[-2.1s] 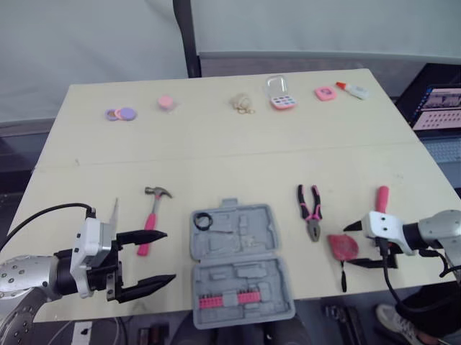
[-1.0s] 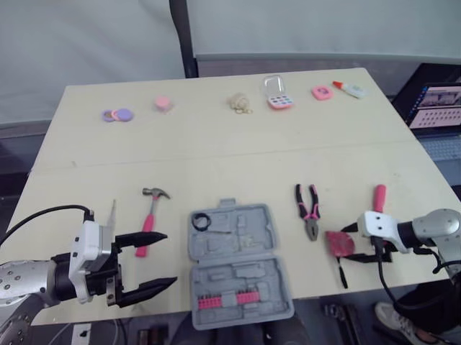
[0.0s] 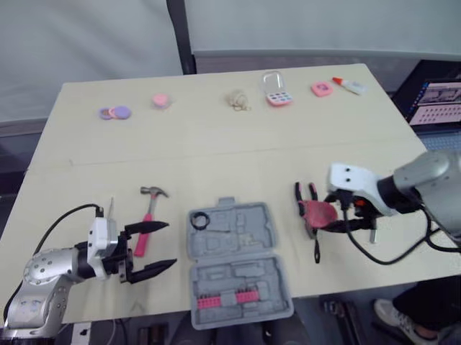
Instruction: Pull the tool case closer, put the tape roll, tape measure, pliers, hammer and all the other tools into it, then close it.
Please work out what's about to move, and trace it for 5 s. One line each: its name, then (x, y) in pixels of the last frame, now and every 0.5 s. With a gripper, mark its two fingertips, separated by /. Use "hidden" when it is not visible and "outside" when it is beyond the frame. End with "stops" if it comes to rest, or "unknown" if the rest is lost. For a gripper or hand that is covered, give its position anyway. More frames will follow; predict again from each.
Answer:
pink tape measure: (319, 214) (279, 213) (261, 218) (255, 214) (252, 213) (250, 212) stops
left gripper: (169, 224)/(177, 260) (173, 225)/(181, 261) (172, 226)/(181, 262) (176, 227)/(185, 263) (176, 228)/(186, 264) (177, 230)/(187, 265) (178, 232)/(188, 267) (176, 233)/(186, 268) (175, 232)/(185, 267) (174, 230)/(184, 265) (169, 233)/(181, 267)
right gripper: (320, 203)/(319, 228) (281, 203)/(281, 225) (263, 207)/(263, 230) (256, 203)/(257, 225) (254, 202)/(255, 224) (252, 201)/(253, 222) (250, 199)/(253, 225) (256, 195)/(257, 215) (257, 197)/(257, 210) (256, 201)/(255, 207) (251, 206)/(251, 213)

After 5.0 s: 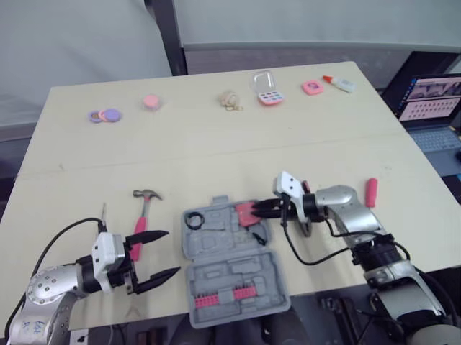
left gripper: (169, 233)/(181, 267) (171, 231)/(182, 267) (169, 224)/(182, 257) (152, 248)/(166, 282) (146, 255)/(160, 290) (139, 262)/(153, 298) (159, 241)/(169, 279) (176, 223)/(183, 262) (178, 217)/(188, 253) (180, 218)/(189, 256) (178, 222)/(188, 260)
right gripper: (251, 206)/(251, 213) (247, 208)/(246, 214) (256, 191)/(255, 198) (308, 257)/(306, 265) (317, 260)/(312, 269) (326, 262)/(318, 273) (318, 243)/(307, 252) (311, 225)/(297, 234) (311, 217)/(294, 227) (309, 213)/(294, 224) (307, 213)/(294, 223)

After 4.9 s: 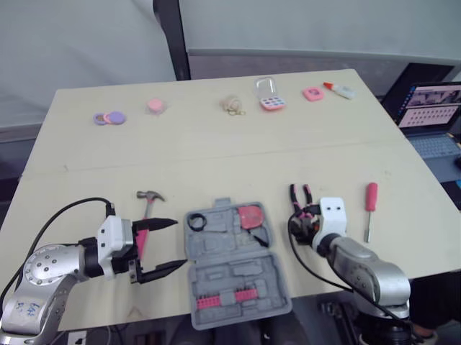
pink and black pliers: (303, 211) (303, 211) (297, 203) (277, 215) (248, 237) (232, 237) (222, 239) (217, 241) stops
left gripper: (178, 222)/(187, 260) (179, 222)/(188, 260) (163, 219)/(174, 255) (147, 223)/(158, 259) (135, 239)/(148, 276) (129, 247)/(142, 284) (128, 250)/(142, 287) (132, 250)/(146, 287) (132, 251)/(146, 288) (129, 255)/(142, 292) (129, 256)/(141, 292)
right gripper: (307, 212)/(292, 224) (307, 216)/(300, 223) (308, 209)/(302, 216) (296, 215)/(292, 224) (268, 230)/(268, 239) (250, 230)/(250, 239) (239, 232)/(239, 241) (235, 235)/(235, 243) (232, 232)/(233, 249) (232, 226)/(233, 246) (223, 232)/(223, 240)

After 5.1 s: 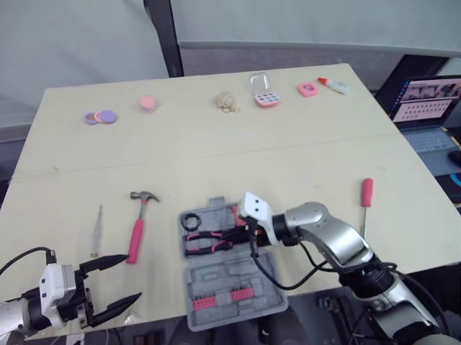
pink tape measure: (244, 216) (244, 216) (244, 216) (244, 218) (243, 220) (243, 224) (243, 225) (246, 226) (250, 228) (253, 228) (255, 227)
pink and black pliers: (217, 241) (217, 241) (217, 241) (217, 243) (218, 244) (218, 247) (218, 249) (220, 251) (222, 254) (224, 254) (226, 252)
grey tool case: (232, 265) (232, 265) (232, 265) (232, 267) (232, 268) (231, 271) (231, 272) (234, 275) (237, 277) stops
left gripper: (129, 256)/(141, 293) (131, 253)/(143, 289) (133, 252)/(145, 289) (135, 250)/(147, 288) (138, 249)/(150, 286) (144, 245)/(157, 281) (145, 245)/(158, 281) (148, 241)/(161, 277) (151, 236)/(163, 272) (146, 241)/(158, 277) (127, 264)/(142, 295)
right gripper: (221, 233)/(221, 239) (215, 236)/(215, 241) (217, 238)/(217, 242) (216, 241)/(216, 246) (215, 244)/(215, 249) (215, 246)/(215, 252) (214, 247)/(214, 254) (216, 238)/(216, 243) (219, 229)/(219, 233) (257, 226)/(257, 229) (315, 254)/(313, 262)

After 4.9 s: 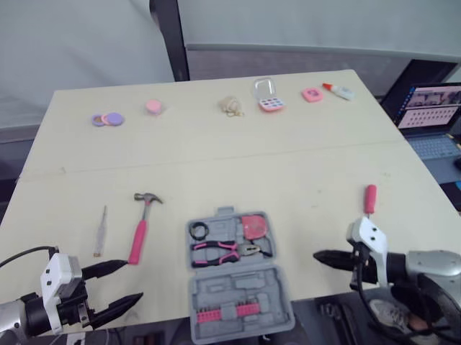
pink tape measure: (254, 227) (256, 226) (256, 226) (256, 226) (256, 226) (259, 225) (262, 221) (260, 213) (259, 208) (259, 204) (260, 201)
pink and black pliers: (225, 252) (227, 251) (227, 251) (227, 250) (227, 250) (230, 249) (233, 243) (232, 235) (232, 230) (232, 226) (232, 221)
grey tool case: (240, 276) (242, 275) (242, 275) (241, 274) (241, 274) (243, 273) (245, 266) (244, 256) (244, 251) (243, 245) (243, 239)
left gripper: (128, 262)/(143, 293) (121, 273)/(138, 303) (145, 273)/(155, 291) (170, 273)/(173, 280) (190, 271)/(191, 273) (200, 268)/(200, 270) (203, 261)/(203, 263) (203, 251)/(203, 253) (204, 247)/(204, 249) (205, 241)/(205, 243) (205, 235)/(205, 236)
right gripper: (313, 254)/(313, 257) (324, 257)/(314, 283) (312, 257)/(306, 273) (300, 257)/(298, 263) (288, 258)/(288, 260) (279, 259)/(279, 261) (277, 255)/(277, 257) (276, 245)/(276, 248) (274, 240)/(274, 242) (274, 234)/(274, 236) (274, 231)/(274, 233)

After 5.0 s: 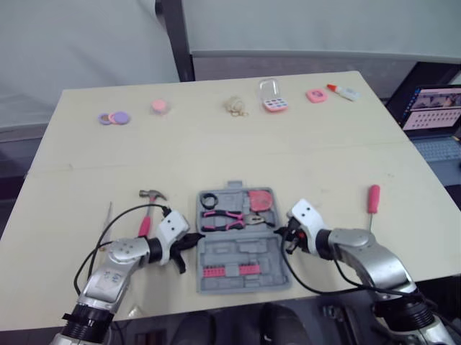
left gripper: (205, 235)/(205, 236) (205, 234)/(205, 236) (205, 233)/(205, 234) (205, 232)/(205, 234) (205, 232)/(205, 234) (205, 232)/(205, 234) (204, 233)/(204, 234) (188, 231)/(188, 233) (169, 233)/(170, 235) (156, 260)/(158, 264) (136, 265)/(143, 279)
right gripper: (274, 231)/(274, 233) (274, 229)/(274, 231) (274, 227)/(274, 229) (273, 225)/(273, 227) (273, 225)/(273, 227) (273, 225)/(273, 227) (272, 226)/(272, 228) (283, 229)/(283, 231) (308, 245)/(308, 247) (319, 277)/(318, 282) (307, 276)/(303, 293)

